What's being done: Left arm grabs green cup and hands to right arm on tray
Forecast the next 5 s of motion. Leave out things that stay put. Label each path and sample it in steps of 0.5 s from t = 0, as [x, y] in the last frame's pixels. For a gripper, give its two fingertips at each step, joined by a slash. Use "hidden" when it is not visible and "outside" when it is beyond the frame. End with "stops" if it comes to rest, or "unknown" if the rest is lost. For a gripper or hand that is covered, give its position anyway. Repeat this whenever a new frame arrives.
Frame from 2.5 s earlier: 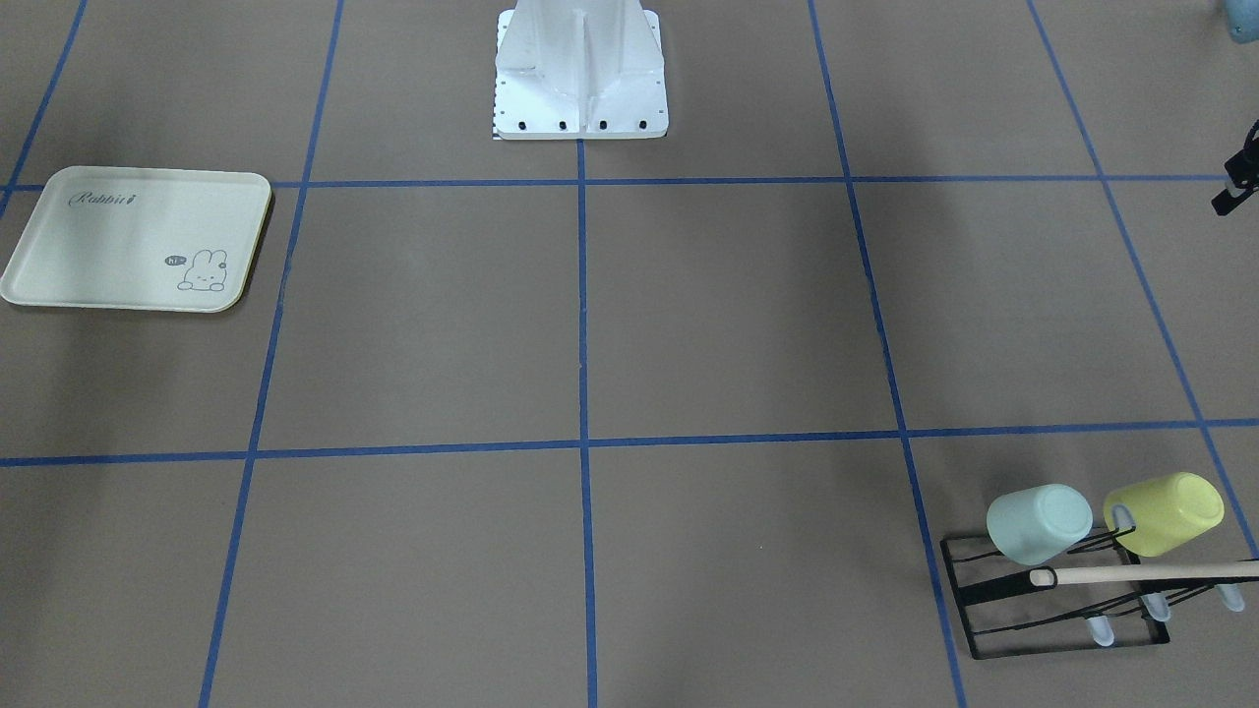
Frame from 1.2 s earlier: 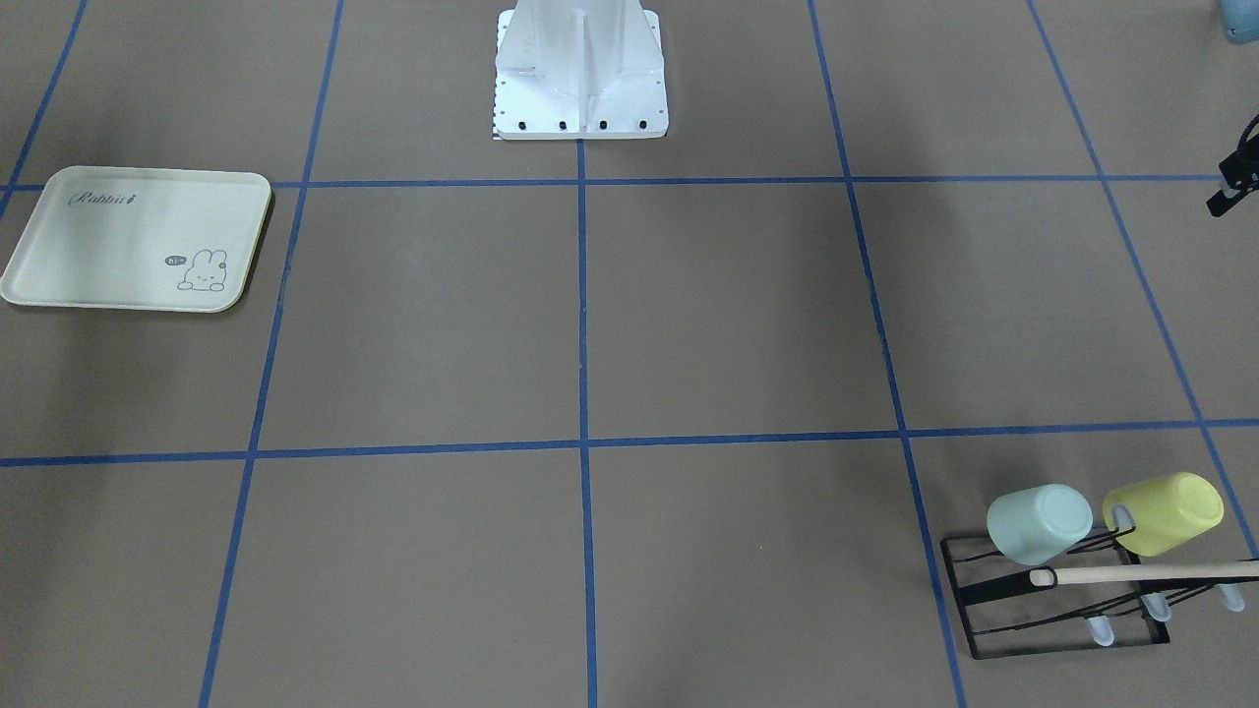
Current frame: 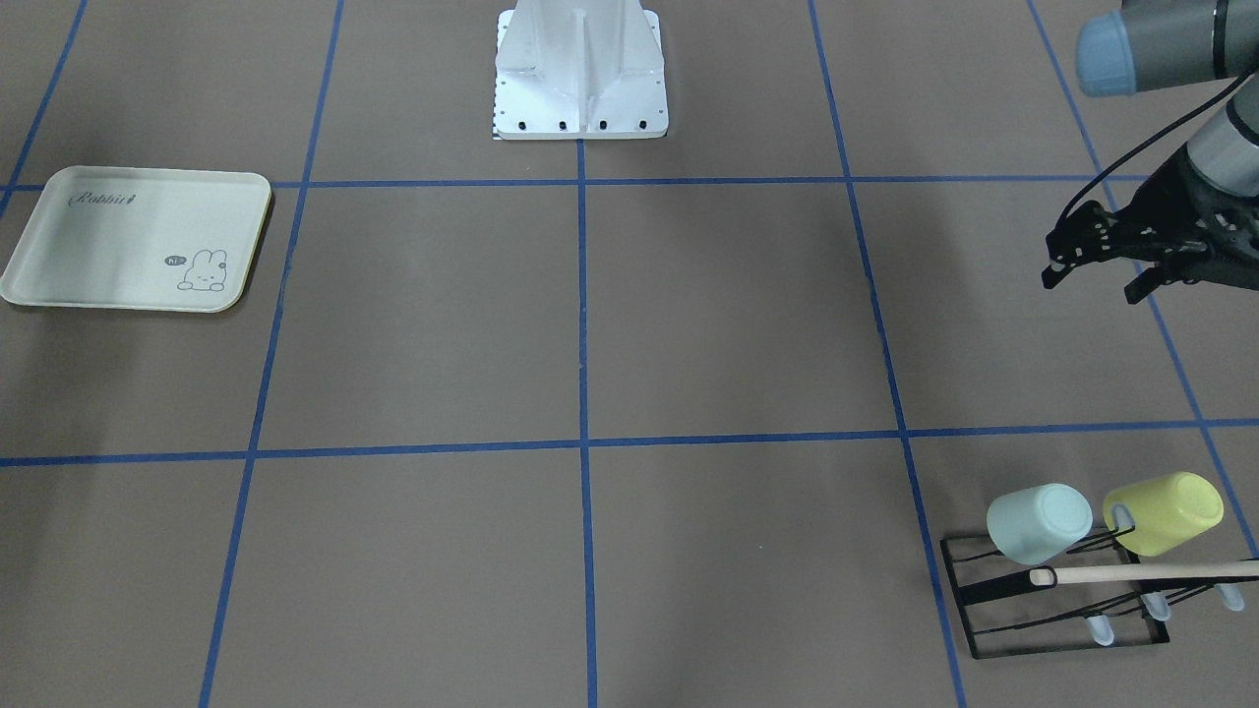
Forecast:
pale green cup: [1039, 523] [1039, 523] [1039, 523] [1039, 523] [1039, 523] [1047, 505] [1060, 476] [976, 420] [845, 351] [715, 282] [642, 232]
robot's left gripper: [1128, 297]/[1051, 282] [1107, 406]/[1023, 396] [1098, 470]/[1012, 463] [1100, 506]/[1012, 501] [1090, 519]/[1005, 514] [1080, 521]/[1018, 516] [1113, 480]/[1043, 476] [1058, 406]/[990, 405] [844, 306]/[790, 307] [724, 252]/[676, 254] [654, 200]/[610, 197]
robot's right gripper: outside [5, 305]/outside [15, 304]/outside [16, 304]/outside [17, 305]/outside [20, 306]/outside [29, 306]/outside [73, 302]/outside [176, 293]/[107, 320] [289, 235]/[239, 271] [397, 169]/[368, 217]

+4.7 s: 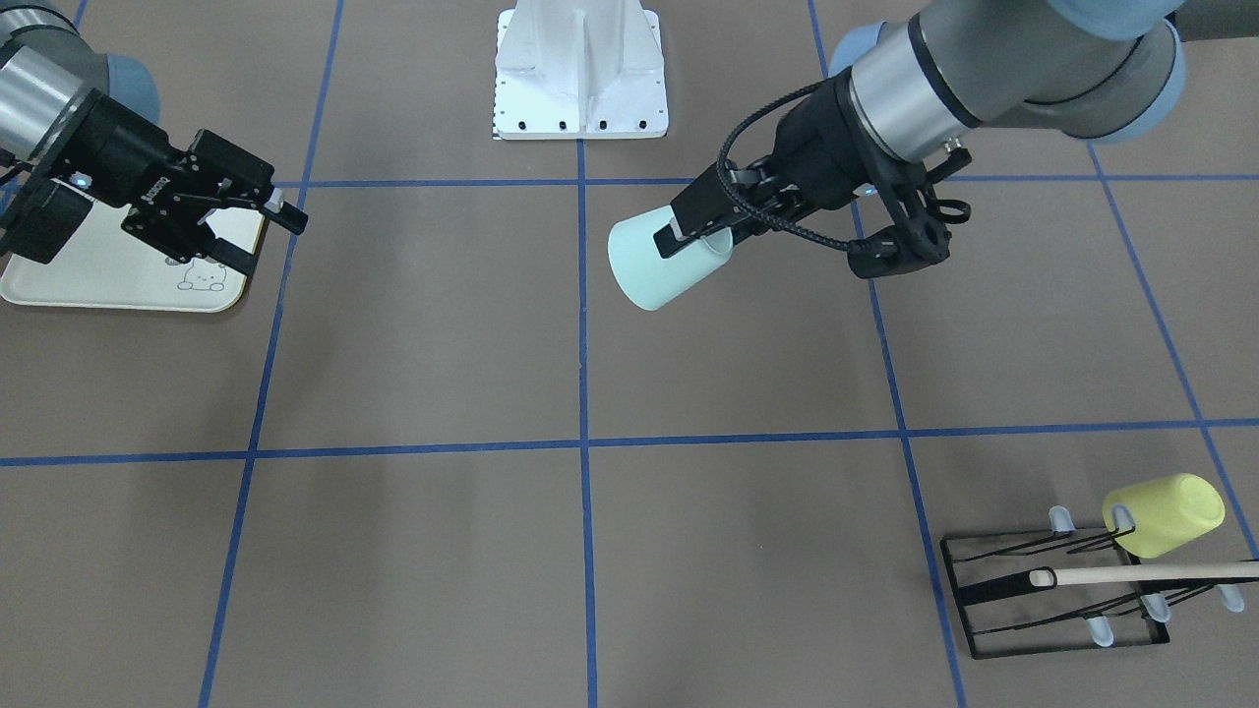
pale green cup: [669, 258] [627, 218] [586, 178] [544, 139] [526, 108] [509, 78] [507, 69] [505, 59] [502, 50] [498, 38] [475, 56]
robot's left gripper: [692, 230]/[645, 231] [635, 190]/[594, 185] [602, 153]/[565, 146] [580, 132]/[545, 125] [556, 111]/[521, 106] [550, 76]/[515, 72] [549, 64]/[513, 60] [545, 60]/[510, 56] [539, 47]/[503, 42] [553, 14]/outside [609, 8]/outside
robot's right gripper: [325, 213]/[281, 253] [424, 139]/[405, 192] [445, 73]/[455, 137] [425, 64]/[464, 124] [425, 32]/[473, 98] [421, 16]/[472, 85] outside/[473, 69] outside/[479, 35] outside/[466, 1] outside [443, 2]/[446, 5]

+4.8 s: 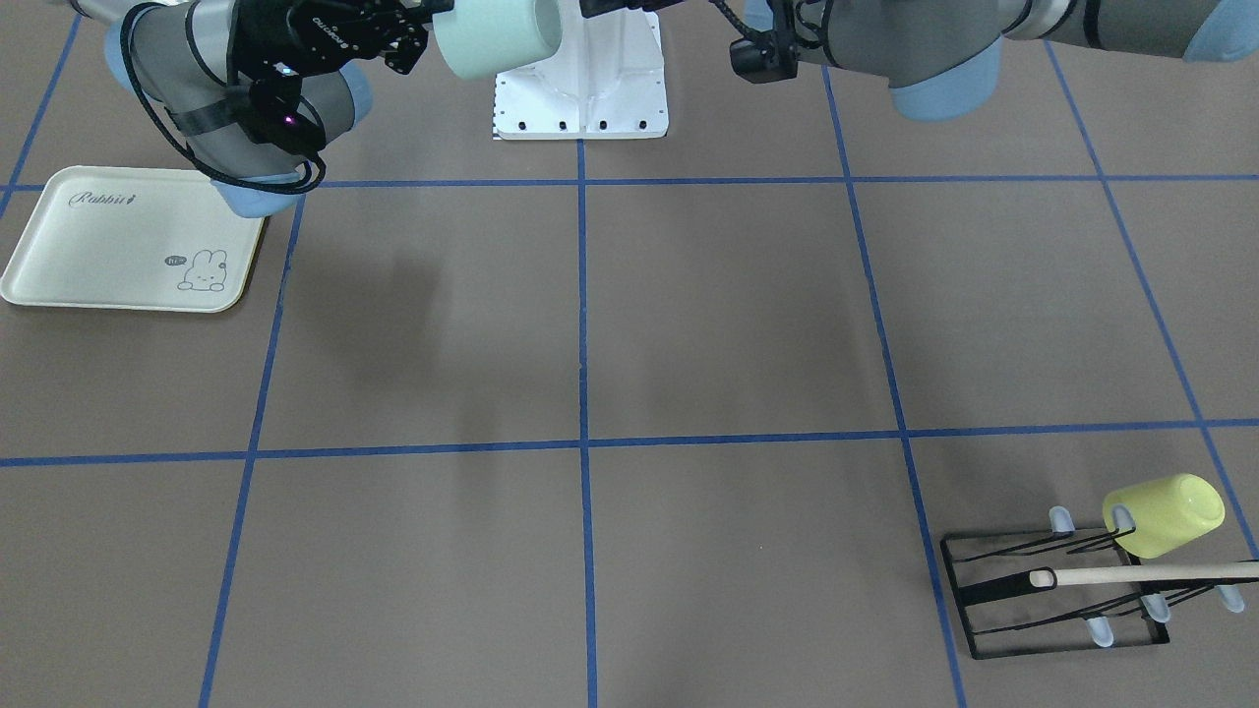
pale green cup: [496, 31] [441, 97] [372, 170] [293, 246] [205, 317] [69, 357] [67, 293] [67, 237] [85, 234] [104, 230] [120, 226]
robot's left gripper: [580, 3]/outside [685, 41]/[647, 19] [819, 118]/[790, 100] [959, 193]/[940, 176] [1060, 238]/[1043, 228] [1132, 284]/[1112, 284] [1205, 313]/[1173, 316] outside/[1224, 317] outside/[1232, 306] outside/[1231, 301] outside/[1227, 293]
robot's right gripper: outside [407, 45]/[409, 48] [367, 171]/[367, 173] [294, 257]/[293, 258] [151, 301]/[150, 302] [60, 333]/[58, 333] [42, 249]/[39, 250] [92, 210]/[89, 210] [116, 205]/[114, 205] [126, 206]/[124, 206] [137, 205]/[133, 205]

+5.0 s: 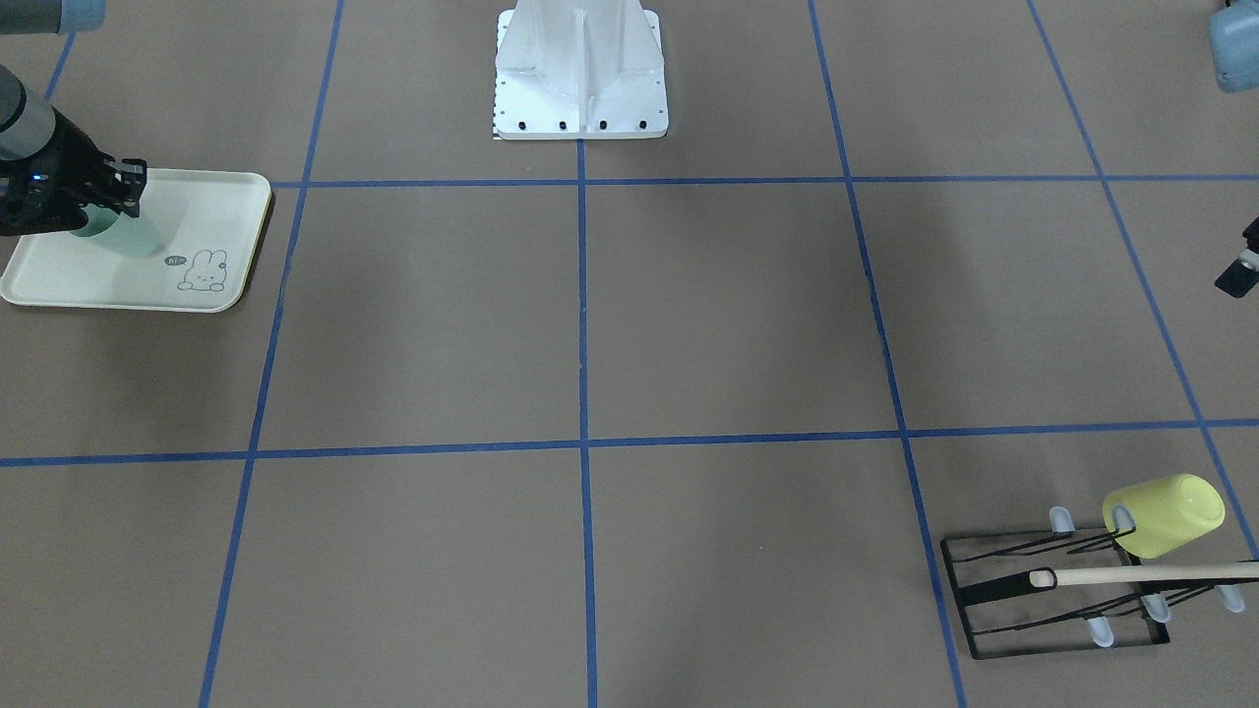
robot's left gripper: outside/[1227, 294] outside/[1225, 291] outside/[1221, 288] outside/[1252, 273] outside outside outside/[1246, 193] stops
robot's right gripper: [136, 205]/[132, 205] [161, 199]/[110, 204] [107, 187]/[27, 194] outside outside outside outside outside outside outside outside

